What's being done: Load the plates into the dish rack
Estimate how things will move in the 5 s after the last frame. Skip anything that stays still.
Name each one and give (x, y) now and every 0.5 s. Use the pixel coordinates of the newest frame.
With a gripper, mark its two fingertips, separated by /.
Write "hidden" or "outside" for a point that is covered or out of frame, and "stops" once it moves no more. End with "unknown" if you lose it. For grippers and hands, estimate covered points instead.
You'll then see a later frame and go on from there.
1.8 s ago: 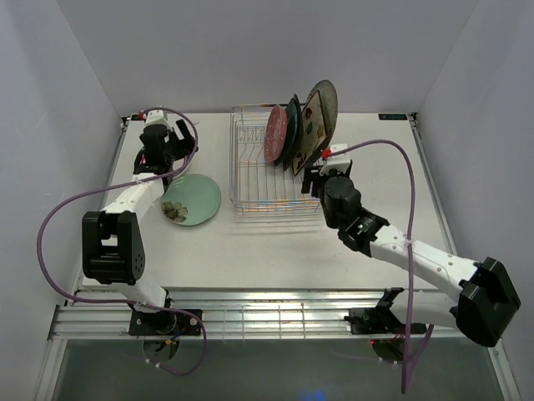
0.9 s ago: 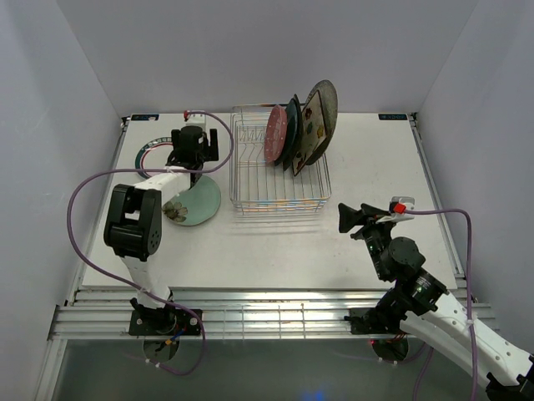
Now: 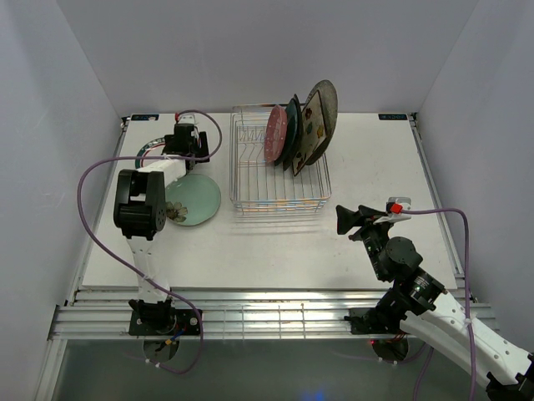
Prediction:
white plate with green and red rim: (163, 159) (163, 159) (163, 159) (163, 159) (163, 159) (164, 156) (167, 157) (178, 161) (173, 164) (172, 168) (175, 175)
robot's left gripper: (179, 157)/(201, 155) (180, 158)/(199, 157) (182, 158)/(197, 157) (187, 158)/(193, 158) (189, 158)/(192, 157) (190, 152)/(191, 152) (193, 149)/(194, 149) (204, 156)/(205, 156) (201, 164)/(202, 164) (201, 178)/(202, 178) (200, 179)/(205, 180)

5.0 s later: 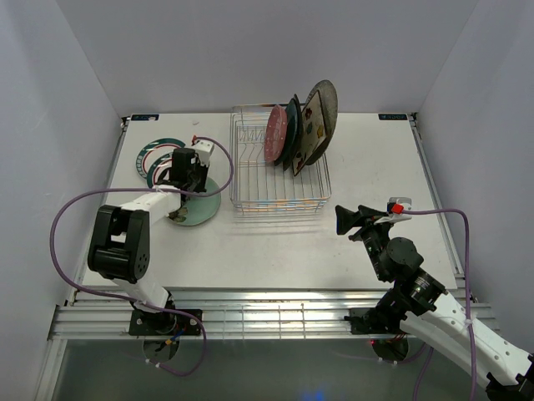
white plate with green and red rim: (174, 174) (183, 187) (191, 200) (191, 201) (190, 199) (190, 199) (190, 199) (190, 199) (190, 199) (189, 198) hidden
robot's left gripper: (201, 179)/(204, 180) (198, 177)/(208, 180) (194, 172)/(212, 179) (193, 182)/(215, 194) (196, 193)/(217, 208) (199, 199)/(218, 216) (201, 206)/(219, 223) (203, 209)/(216, 222) (204, 214)/(213, 223) (207, 215)/(210, 218) (206, 212)/(209, 214)

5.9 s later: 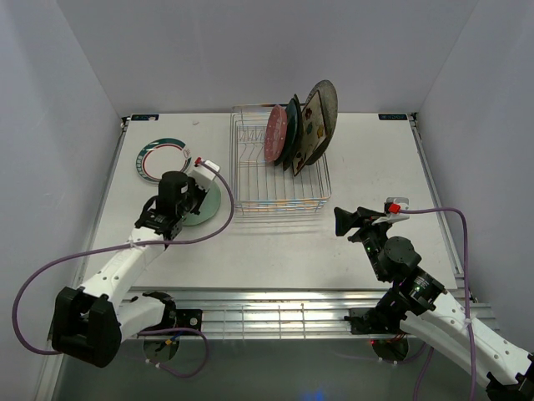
white plate with green and red rim: hidden hidden (184, 157) (206, 131) (241, 120) (264, 144) (281, 174) (289, 186) stops
robot's left gripper: (198, 190)/(200, 192) (196, 172)/(198, 173) (198, 137)/(200, 138) (215, 108)/(217, 109) (248, 98)/(250, 99) (259, 94)/(261, 95) (265, 89)/(267, 89) (260, 113)/(262, 113) (221, 123)/(242, 129) (240, 145)/(255, 155) (251, 154)/(262, 165)
robot's right gripper: (336, 208)/(357, 207) (335, 208)/(357, 207) (335, 208)/(356, 207) (334, 208)/(355, 207) (334, 208)/(355, 207) (334, 208)/(355, 207) (334, 208)/(355, 207) (324, 209)/(349, 207) (301, 185)/(326, 179) (307, 179)/(330, 173) (308, 189)/(330, 181)

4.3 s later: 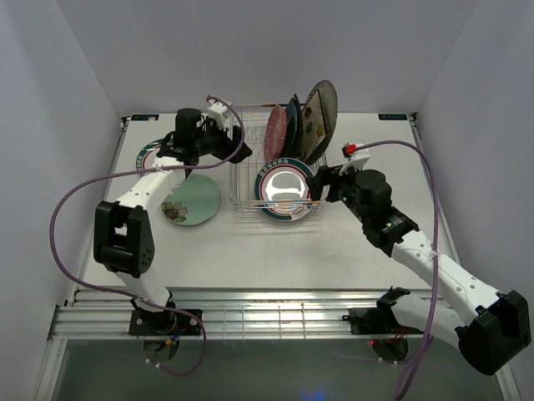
white plate with green and red rim: (286, 190) (286, 190) (286, 190) (288, 190) (289, 190) (288, 190) (288, 185) (287, 175) (283, 171) (279, 167) (275, 162)
robot's left gripper: (235, 143)/(252, 152) (248, 150)/(260, 161) (261, 161)/(271, 172) (266, 169)/(270, 173) (273, 169)/(273, 169) (273, 169)/(273, 169) (272, 169)/(272, 169) (268, 158)/(268, 158) (264, 152)/(264, 152) (260, 146)/(260, 146) (255, 143)/(255, 143)
robot's right gripper: (306, 178)/(330, 173) (307, 188)/(329, 181) (309, 191)/(332, 184) (311, 193)/(333, 186) (311, 193)/(333, 186) (312, 187)/(335, 180) (311, 185)/(334, 177) (310, 187)/(333, 179) (306, 191)/(326, 184) (306, 186)/(327, 177) (302, 166)/(321, 156)

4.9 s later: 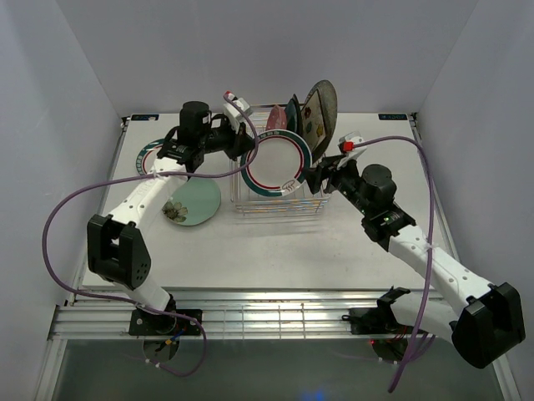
white plate with green and red rim: (276, 163) (269, 159) (270, 161) (269, 161) (268, 161) (267, 143) (264, 129) (266, 120) (266, 119) (263, 125) (261, 129)
robot's left gripper: (257, 143)/(257, 143) (248, 138)/(248, 138) (248, 140)/(248, 140) (248, 139)/(248, 139) (236, 122)/(252, 141) (207, 122)/(232, 133) (196, 137)/(222, 147) (189, 149)/(216, 159) (188, 155)/(215, 164) stops
robot's right gripper: (302, 168)/(322, 158) (299, 159)/(315, 150) (295, 161)/(299, 158) (296, 159)/(296, 159) (295, 161)/(295, 161) (292, 143)/(292, 143) (284, 133)/(284, 133) (283, 124)/(284, 124) (282, 123)/(283, 123) (282, 124)/(283, 125) (279, 126)/(280, 126)

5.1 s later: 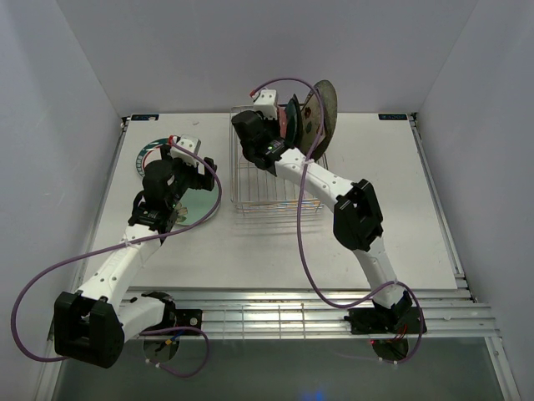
robot's left gripper: (189, 156)/(216, 165) (190, 156)/(216, 166) (190, 156)/(216, 166) (190, 156)/(217, 166) (191, 157)/(217, 167) (190, 165)/(216, 176) (190, 181)/(213, 197) (195, 196)/(214, 215) (200, 207)/(218, 227) (192, 205)/(210, 223) (189, 205)/(205, 220)
robot's right gripper: (279, 126)/(280, 126) (274, 134)/(275, 134) (272, 134)/(274, 135) (270, 139)/(278, 139) (266, 142)/(284, 142) (274, 158)/(302, 157) (298, 185)/(326, 183) (311, 203)/(338, 201) (321, 207)/(348, 206) stops

